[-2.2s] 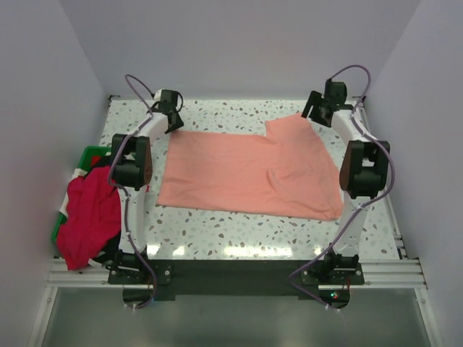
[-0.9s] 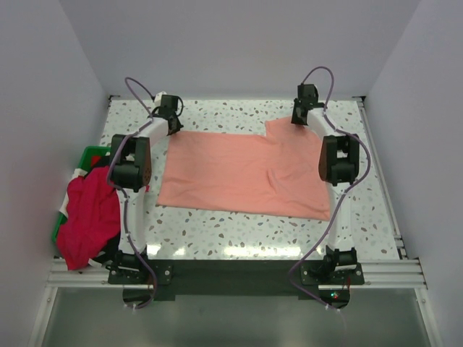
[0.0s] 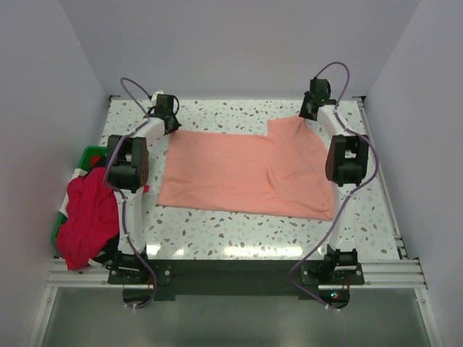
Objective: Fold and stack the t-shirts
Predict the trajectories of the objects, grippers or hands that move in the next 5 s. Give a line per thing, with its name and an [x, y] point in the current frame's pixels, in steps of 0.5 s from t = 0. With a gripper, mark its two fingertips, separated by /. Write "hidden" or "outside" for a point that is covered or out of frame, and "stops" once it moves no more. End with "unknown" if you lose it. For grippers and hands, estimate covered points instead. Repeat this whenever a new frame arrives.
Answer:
robot's left gripper: [173, 128]/[173, 128] [173, 128]/[173, 128] [172, 127]/[172, 127] [170, 122]/[170, 122] [165, 122]/[165, 122] [163, 142]/[163, 142] [162, 144]/[162, 144] [156, 165]/[166, 158] [162, 159]/[173, 152] [171, 161]/[182, 155] [173, 161]/[183, 154]
robot's right gripper: [302, 115]/[307, 116] [301, 118]/[305, 119] [304, 117]/[304, 117] [316, 106]/[316, 106] [319, 124]/[319, 124] [322, 151]/[322, 151] [325, 154]/[325, 154] [318, 175]/[323, 178] [300, 157]/[314, 163] [286, 148]/[301, 151] [287, 153]/[291, 154]

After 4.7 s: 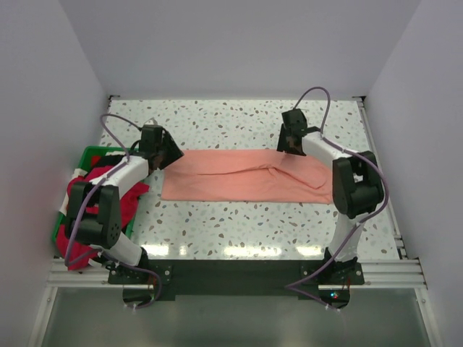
robot's left gripper: [172, 161]/[182, 154] [173, 161]/[183, 154] [174, 161]/[184, 154] [175, 161]/[185, 154] [198, 160]/[209, 156] [258, 172]/[271, 176] [269, 171]/[282, 176] [271, 178]/[282, 182] [271, 184]/[282, 189] [275, 184]/[282, 188] [278, 186]/[279, 186]
robot's right gripper: [283, 149]/[297, 152] [289, 156]/[289, 156] [282, 168]/[283, 168] [271, 179]/[278, 181] [309, 150]/[319, 155] [313, 165]/[323, 170] [316, 175]/[320, 177] [315, 178]/[315, 178] [315, 183]/[316, 183] stops

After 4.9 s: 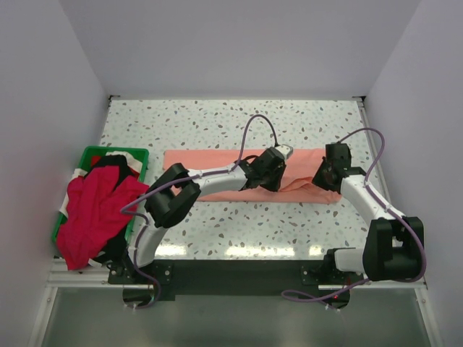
salmon pink t-shirt: [252, 176] [252, 176] [252, 176] [252, 176] [252, 176] [252, 176] [252, 174] [252, 171] [258, 182] stops
robot's left gripper: [278, 185]/[279, 186] [275, 185]/[284, 189] [277, 186]/[282, 188] [276, 183]/[276, 183] [276, 176]/[282, 179] [245, 174]/[250, 176] [225, 176]/[228, 177] [227, 187]/[229, 187] [269, 208]/[274, 208] [259, 182]/[265, 183] [235, 212]/[238, 213]
robot's right gripper: [316, 183]/[316, 183] [316, 183]/[316, 183] [315, 183]/[316, 183] [316, 183]/[316, 183] [314, 186]/[318, 188] [312, 173]/[320, 178] [306, 163]/[313, 167] [301, 141]/[308, 144] [271, 123]/[285, 123] [268, 118]/[289, 118] [276, 139]/[290, 141]

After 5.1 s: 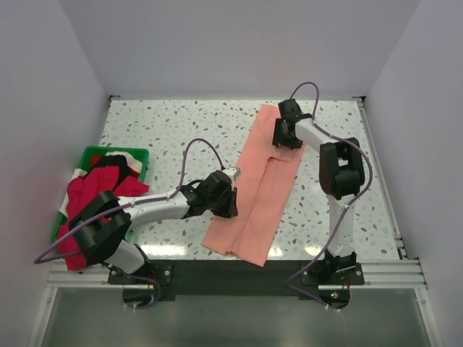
salmon pink t-shirt: [259, 185] [260, 181] [265, 170] [265, 167] [265, 167] [265, 167] [262, 167] [258, 169] [257, 170] [256, 173] [255, 174]
robot's left gripper: [234, 212]/[237, 213] [231, 218]/[233, 219] [250, 207]/[253, 207] [235, 202]/[244, 203] [227, 225]/[237, 227] [233, 227]/[239, 227] [224, 223]/[224, 223] [220, 228]/[220, 228] [221, 229]/[221, 229] [218, 234]/[219, 234] [213, 238]/[220, 238]
robot's right gripper: [279, 146]/[293, 148] [280, 147]/[294, 150] [269, 125]/[286, 128] [284, 133]/[303, 138] [288, 207]/[302, 211] [286, 222]/[298, 226] [278, 224]/[291, 226] [276, 234]/[289, 237] [280, 241]/[283, 242] [283, 244]/[285, 244] [278, 246]/[286, 249]

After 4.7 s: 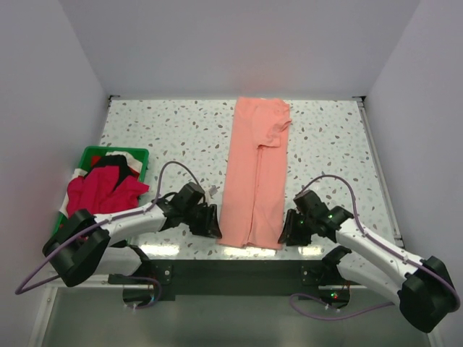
salmon pink t-shirt: [255, 174] [255, 174] [256, 175] [258, 167] [258, 158] [258, 152] [258, 149] stops
robot's left gripper: [214, 236]/[221, 236] [215, 239]/[221, 239] [220, 245]/[220, 245] [228, 225]/[228, 225] [241, 186]/[241, 186] [239, 163]/[239, 163] [236, 155]/[236, 155] [236, 150]/[236, 150] [226, 144]/[233, 142] [244, 148]/[244, 148] [239, 149]/[239, 149]
robot's right gripper: [279, 242]/[286, 244] [275, 244]/[282, 247] [277, 246]/[278, 246] [278, 233]/[279, 234] [268, 185]/[269, 185] [273, 163]/[273, 163] [279, 159]/[279, 159] [281, 158]/[281, 159] [282, 145]/[293, 152] [258, 148]/[267, 151] [264, 149]/[272, 151]

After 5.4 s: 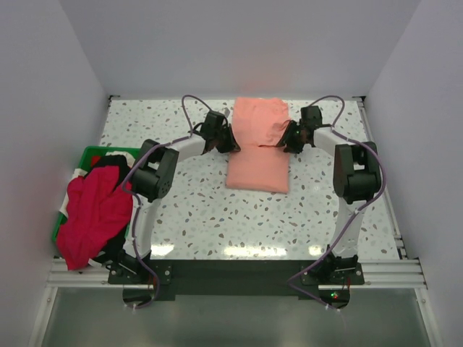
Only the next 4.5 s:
salmon pink t-shirt: [259, 146] [259, 146] [259, 146] [259, 146] [259, 146] [259, 146] [259, 146] [253, 158] [249, 177] [250, 174]
robot's left gripper: [239, 149]/[239, 149] [233, 138]/[238, 137] [244, 178]/[246, 178] [238, 188]/[238, 188] [226, 182]/[233, 180] [226, 183]/[232, 181] [230, 184]/[231, 184] [225, 195]/[225, 195] [217, 224]/[217, 224] [221, 209]/[221, 209]
robot's right gripper: [277, 146]/[284, 150] [283, 140]/[290, 145] [261, 177]/[269, 180] [273, 186]/[281, 189] [280, 182]/[292, 186] [282, 189]/[293, 193] [282, 189]/[287, 191] [282, 198]/[282, 199] [281, 225]/[282, 225] [287, 206]/[287, 207]

